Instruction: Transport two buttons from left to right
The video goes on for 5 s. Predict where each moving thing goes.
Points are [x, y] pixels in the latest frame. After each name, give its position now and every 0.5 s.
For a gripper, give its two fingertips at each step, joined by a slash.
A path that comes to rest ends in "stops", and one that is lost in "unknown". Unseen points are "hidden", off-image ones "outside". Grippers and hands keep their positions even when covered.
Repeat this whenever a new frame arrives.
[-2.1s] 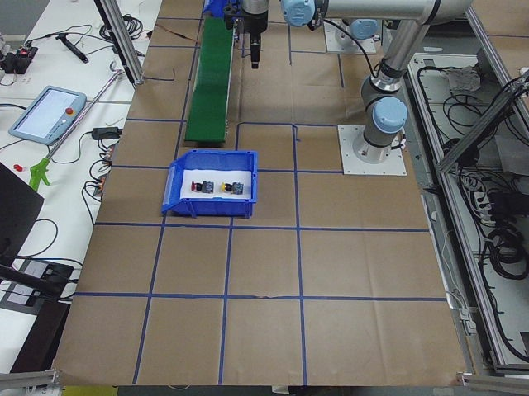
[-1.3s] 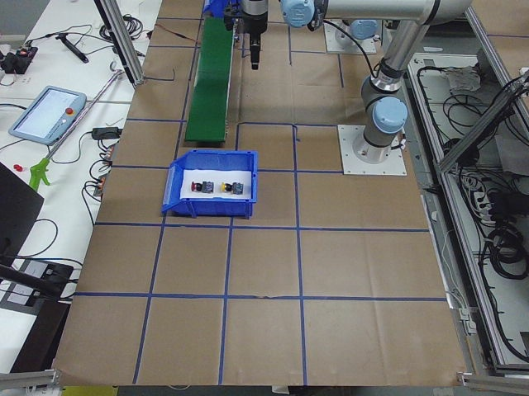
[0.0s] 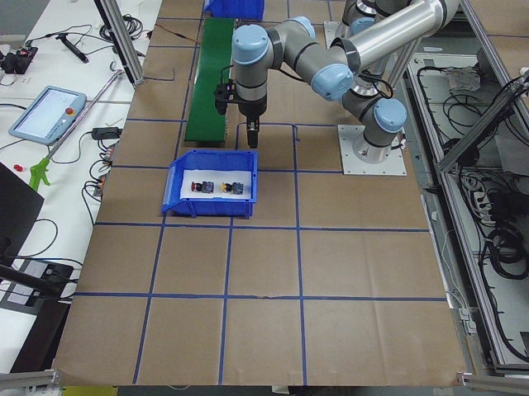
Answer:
yellow push button: [232, 188] [232, 188] [232, 188] [232, 188] [232, 188] [232, 188] [232, 188] [229, 182] [222, 168] [214, 142] [207, 109]
robot's left gripper: [253, 147]/[254, 125] [239, 162]/[240, 140] [227, 178]/[229, 156] [225, 191]/[227, 170] [231, 194]/[233, 174] [233, 197]/[235, 177] [233, 197]/[234, 180] [231, 192]/[231, 183] [222, 179]/[223, 169] [217, 158]/[217, 147] [209, 117]/[209, 108]

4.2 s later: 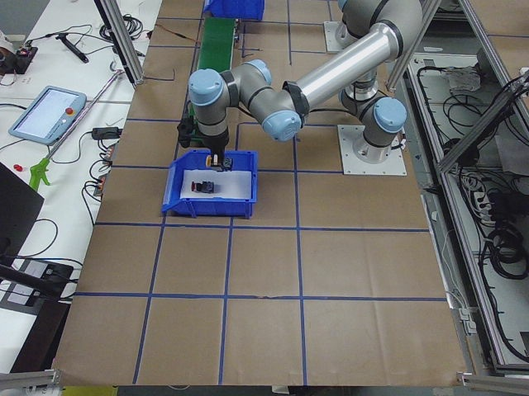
yellow push button: [219, 163] [212, 129] [206, 102] [205, 96] [206, 99] [207, 105] [207, 111] [208, 107] [209, 104] [209, 100] hidden
robot's left gripper: [221, 171]/[222, 161] [212, 144]/[213, 134] [209, 103]/[209, 95] [207, 100]/[207, 92] [209, 108]/[209, 101] [210, 118]/[210, 111] [208, 118]/[208, 110] [206, 117]/[205, 101] [207, 97]/[207, 81] [206, 95]/[206, 78] [203, 131]/[205, 111]

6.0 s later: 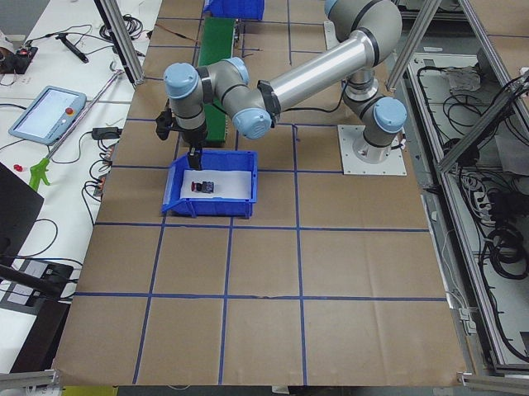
yellow push button: hidden [212, 82] [212, 80] [212, 77] [212, 74] [213, 71] [213, 68] hidden hidden hidden [214, 55]
red push button: [203, 187] [203, 187] [203, 187] [203, 187] [203, 187] [203, 187] [203, 180] [208, 159] [210, 137] [207, 115] [207, 93]
robot's left gripper: [199, 169]/[203, 147] [196, 181]/[199, 160] [199, 190]/[203, 169] [203, 194]/[206, 173] [202, 196]/[205, 176] [203, 192]/[204, 182] [203, 186]/[204, 177] [209, 165]/[210, 156] [210, 143]/[211, 134] [206, 120]/[208, 112] [209, 96]/[210, 88]
robot's right gripper: outside outside outside [257, 5]/outside [248, 10]/[249, 0] [246, 12]/[247, 2] [245, 14]/[246, 4] [242, 17]/[243, 7] [236, 24]/[237, 16] [226, 29]/[228, 20] [221, 33]/[224, 25]

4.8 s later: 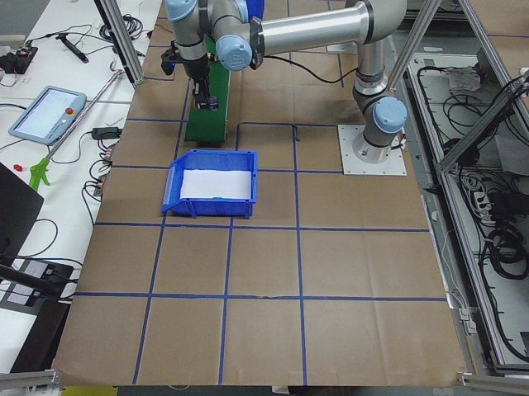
red push button: [206, 103] [209, 84] [208, 97] [207, 105] [206, 112] [206, 114] [207, 114] [207, 111] [208, 108] [208, 104] [208, 101]
robot's left gripper: [207, 107]/[208, 99] [211, 88]/[212, 81] [209, 101]/[211, 94] [208, 114]/[210, 107] [206, 118]/[208, 111] [205, 119]/[208, 112] [204, 120]/[207, 108] [204, 110]/[209, 94] [222, 86]/[227, 69] [248, 72]/[250, 55] [259, 74]/[260, 57]
robot's right gripper: [223, 31]/[225, 23] [217, 36]/[220, 28] [215, 42]/[218, 33] [216, 47]/[220, 38] [218, 50]/[221, 40] [217, 48]/[221, 38] [218, 45]/[219, 40] [215, 21]/[216, 15] outside outside outside

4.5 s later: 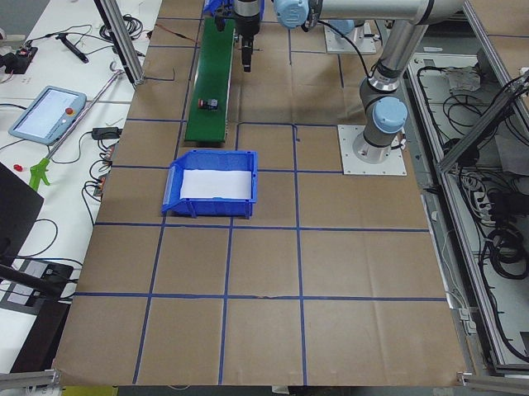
red push button: [208, 104] [208, 101] [209, 97] [209, 93] [210, 89] [211, 86] [212, 82] [212, 79] [212, 76] [212, 72] [213, 69]
robot's left gripper: [248, 72]/[249, 55] [259, 74]/[260, 57] [256, 73]/[257, 56] [253, 72]/[254, 55] [253, 72]/[254, 55] [253, 72]/[254, 55] [252, 73]/[253, 56] [250, 72]/[251, 55] stops
robot's right gripper: outside outside outside [249, 1]/outside [248, 2]/outside outside outside outside outside outside [233, 3]/outside

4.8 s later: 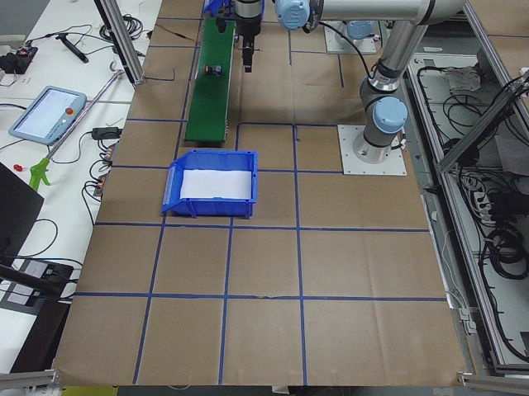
red push button: [212, 70] [213, 67] [213, 63] [214, 60] [214, 57] [215, 53] [215, 50] [216, 47] [216, 44] [216, 42] hidden
robot's right gripper: [234, 3]/outside [233, 3]/outside [233, 4]/outside [231, 7]/outside [223, 17]/[221, 7] [219, 32]/[219, 21] [215, 38]/[218, 28] [216, 46]/[219, 36] [219, 49]/[221, 42] [218, 46]/[219, 41] [216, 18]/[216, 13]

